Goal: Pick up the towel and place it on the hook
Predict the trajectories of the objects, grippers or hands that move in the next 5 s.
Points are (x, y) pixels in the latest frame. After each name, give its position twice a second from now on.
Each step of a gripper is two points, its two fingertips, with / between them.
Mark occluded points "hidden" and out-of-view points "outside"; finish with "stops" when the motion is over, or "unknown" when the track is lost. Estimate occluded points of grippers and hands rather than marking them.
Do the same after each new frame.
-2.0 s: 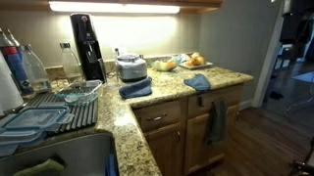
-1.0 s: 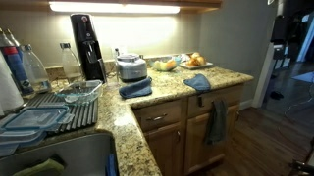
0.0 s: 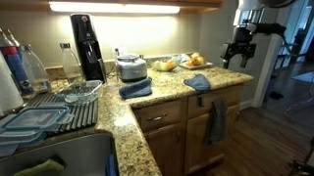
blue oven mitt: (198, 83) (198, 83) (198, 83) (198, 83) (198, 83) (198, 83) (198, 83) (198, 83) (198, 83) (200, 82) (204, 85)
gripper: (242, 67)/(226, 68) (235, 68)/(219, 69) (231, 68)/(216, 68) (223, 69)/(209, 68) (215, 73)/(202, 72) (210, 76)/(197, 76) (207, 78)/(195, 78) (204, 79)/(196, 79) (200, 77)/(198, 77) (197, 71)/(196, 71) (201, 73)/(200, 73)

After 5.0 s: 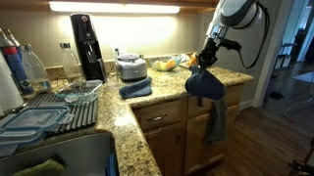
blue oven mitt: (204, 85) (216, 90) (217, 91) (221, 101) (225, 110) (227, 117) (227, 120) (222, 125) (216, 127) (213, 126) (212, 125)
gripper: (201, 73)/(200, 73) (211, 79)/(209, 78) (211, 79)/(210, 79) (215, 84)/(214, 84) (222, 97)/(220, 96) (223, 103)/(221, 103) (222, 106)/(221, 106) (219, 112)/(217, 112) (215, 115)/(213, 114) (212, 115)/(210, 115) (211, 115)/(210, 115)

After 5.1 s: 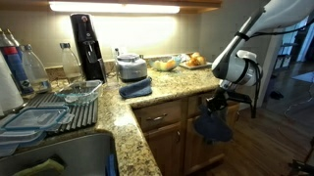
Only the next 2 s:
blue oven mitt: (212, 125) (213, 126) (212, 129) (202, 126) (199, 127)
gripper: (211, 115)/(210, 115) (213, 116)/(211, 116) (212, 120)/(211, 120) (217, 122)/(210, 122) (230, 123)/(217, 125)

